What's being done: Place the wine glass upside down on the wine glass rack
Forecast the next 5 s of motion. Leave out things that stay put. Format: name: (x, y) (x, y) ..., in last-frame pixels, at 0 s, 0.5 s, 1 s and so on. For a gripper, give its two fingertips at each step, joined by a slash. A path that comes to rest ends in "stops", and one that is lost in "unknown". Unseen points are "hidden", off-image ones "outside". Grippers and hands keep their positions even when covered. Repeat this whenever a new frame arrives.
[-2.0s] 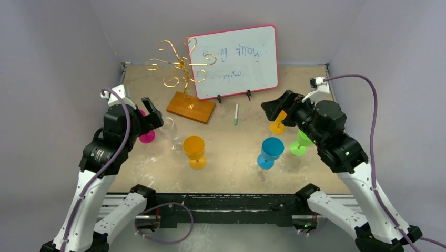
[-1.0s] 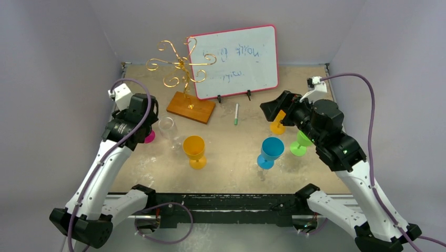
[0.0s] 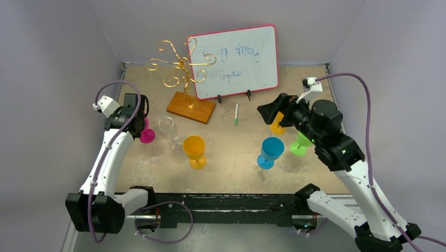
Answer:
pink wine glass: (141, 125) (141, 124) (142, 123) (142, 123) (140, 120) (127, 99) (145, 90) (176, 98) (188, 102) (188, 103) (195, 95)
robot's left gripper: (125, 132)/(129, 126) (127, 133)/(131, 127) (125, 125)/(131, 118) (128, 125)/(131, 121) (126, 124)/(126, 124) (107, 103)/(108, 102) (124, 89)/(125, 88) (157, 92)/(158, 91) (169, 96)/(170, 95) (171, 96)/(172, 96) (158, 91)/(172, 89)
robot's right gripper: (259, 106)/(278, 106) (259, 107)/(277, 106) (258, 107)/(277, 105) (259, 106)/(277, 104) (258, 106)/(274, 103) (252, 100)/(267, 95) (247, 99)/(261, 85) (228, 119)/(232, 101) (213, 128)/(212, 116) (211, 121)/(211, 120) (211, 122)/(211, 121)

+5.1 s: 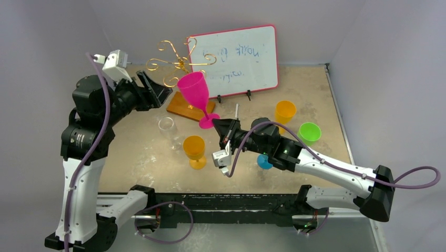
pink wine glass: (196, 94) (208, 74) (205, 73) (197, 80) (188, 83) (171, 68) (155, 57) (139, 54) (141, 47) (130, 29) (133, 26)
gold wire rack with wooden base: (186, 90) (186, 90) (186, 90) (186, 90) (186, 90) (183, 91) (171, 94) stops
robot's left gripper: (156, 90)/(171, 88) (161, 90)/(175, 92) (175, 92)/(185, 97) (184, 95)/(185, 96) (182, 92)/(182, 93) (168, 67)/(169, 67) (154, 48)/(155, 47) (139, 51)/(139, 50) (142, 44)/(143, 44) (131, 26)/(132, 25) (131, 18)/(132, 18)
robot's right gripper: (212, 121)/(212, 121) (208, 109)/(208, 109) (201, 101)/(201, 101) (198, 101)/(198, 100) (196, 105)/(203, 94) (213, 116)/(225, 96) (220, 118)/(234, 99) (219, 117)/(233, 98) (221, 118)/(235, 99) stops

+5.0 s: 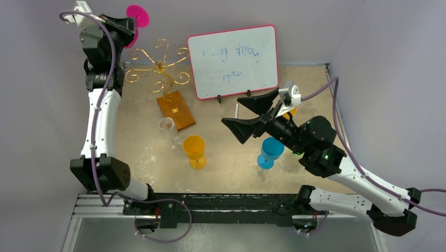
pink wine glass: (133, 26) (141, 30) (145, 39) (148, 47) (153, 52) (156, 52) (162, 49) (163, 47) (160, 47) (157, 57) (160, 60)
robot's left gripper: (131, 18)/(131, 18) (134, 23)/(135, 23) (140, 32)/(140, 31) (143, 38)/(144, 38) (148, 42)/(148, 41) (150, 42)/(151, 42) (155, 39)/(155, 38) (155, 37)/(155, 37) (153, 37)/(154, 36) (152, 41)/(153, 39) (148, 44)/(151, 39)

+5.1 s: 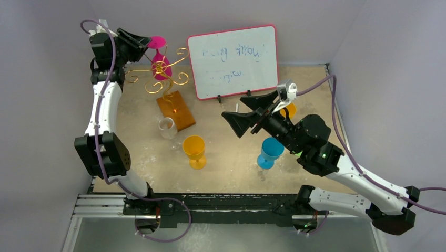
orange wine glass: (195, 151) (195, 151) (195, 151) (195, 151) (195, 151) (195, 151) (195, 151) (195, 150) (204, 138) (221, 112) (222, 100)
robot's left gripper: (147, 45)/(150, 39) (136, 43)/(143, 33) (133, 64)/(145, 53) (144, 80)/(159, 74) (129, 85)/(146, 77) (120, 84)/(138, 75) (120, 85)/(138, 76) (121, 85)/(139, 76) (138, 81)/(154, 76) (159, 77)/(172, 77) (165, 79)/(180, 93)
robot's right gripper: (223, 112)/(240, 97) (224, 109)/(245, 103) (235, 121)/(248, 118) (231, 130)/(240, 127) (205, 136)/(214, 130) (187, 154)/(192, 143) (187, 157)/(191, 147) (189, 153)/(189, 153) (195, 146)/(195, 146) (222, 110)/(222, 110) (233, 88)/(233, 88)

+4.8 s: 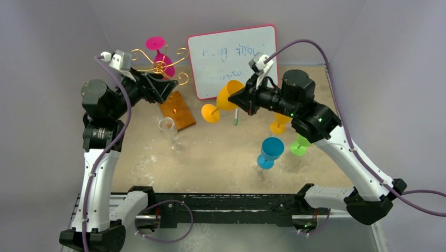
orange wine glass: (226, 100) (215, 102) (206, 104) (203, 104) (202, 101) (191, 90) (178, 71) (155, 34) (157, 21) (171, 20) (176, 28)
robot's left gripper: (162, 74)/(176, 80) (169, 94)/(180, 115) (176, 107)/(182, 127) (180, 113)/(182, 127) (183, 123)/(183, 125) (181, 120)/(181, 122) (177, 110)/(178, 111) (166, 69)/(167, 71) (166, 32)/(167, 32) (173, 27)/(174, 27) (176, 31)/(176, 30)
robot's right gripper: (229, 97)/(229, 97) (230, 92)/(230, 92) (219, 97)/(219, 97) (214, 96)/(214, 96) (214, 89)/(214, 88) (218, 89)/(224, 79) (225, 92)/(236, 76) (228, 93)/(239, 77) stops

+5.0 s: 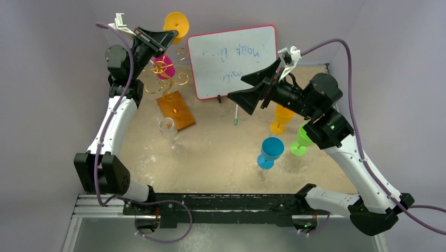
orange wine glass: (176, 29) (178, 38) (177, 45) (176, 51) (175, 58) (177, 60) (180, 61) (183, 59) (182, 56) (180, 61) (180, 68)
robot's left gripper: (176, 31)/(176, 31) (177, 38)/(177, 38) (177, 44)/(177, 43) (177, 50)/(177, 49) (175, 52)/(176, 51) (177, 55)/(177, 54) (180, 57)/(180, 56) (184, 55)/(184, 55) (182, 51)/(182, 50) (179, 54)/(179, 53) (175, 56)/(177, 51)

